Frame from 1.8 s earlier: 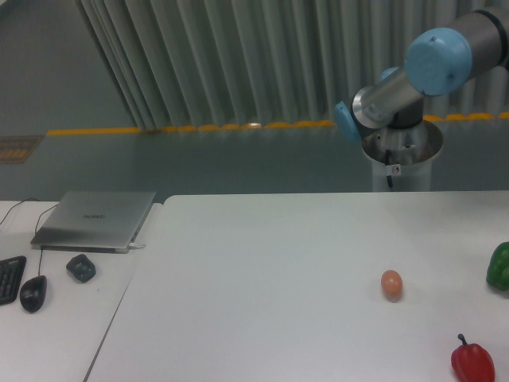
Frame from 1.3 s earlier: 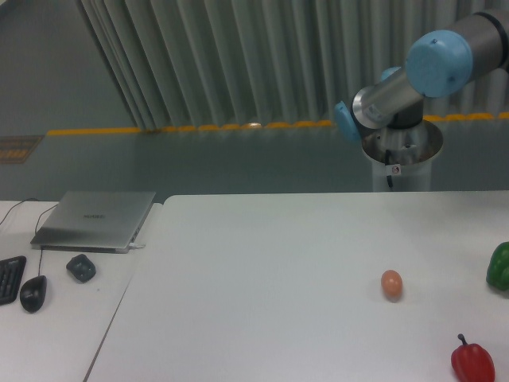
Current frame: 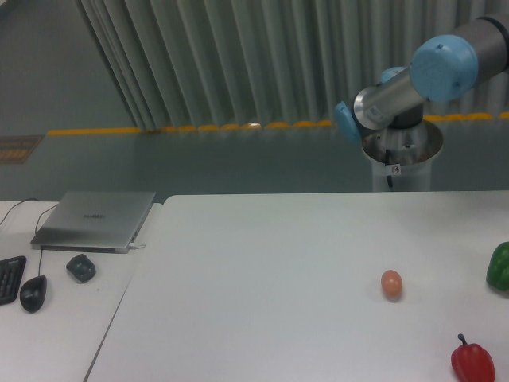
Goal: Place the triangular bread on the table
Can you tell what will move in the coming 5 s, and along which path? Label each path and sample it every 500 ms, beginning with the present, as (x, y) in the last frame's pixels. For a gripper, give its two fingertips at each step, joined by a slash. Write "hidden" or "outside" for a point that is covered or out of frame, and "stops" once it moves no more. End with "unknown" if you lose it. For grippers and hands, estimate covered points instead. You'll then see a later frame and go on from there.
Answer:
triangular bread: hidden hidden hidden hidden hidden hidden hidden hidden (499, 285) (469, 284) (461, 279)
gripper: outside outside outside outside outside outside outside outside outside/(500, 244) (475, 253)/(454, 247) (497, 261)/(450, 252)

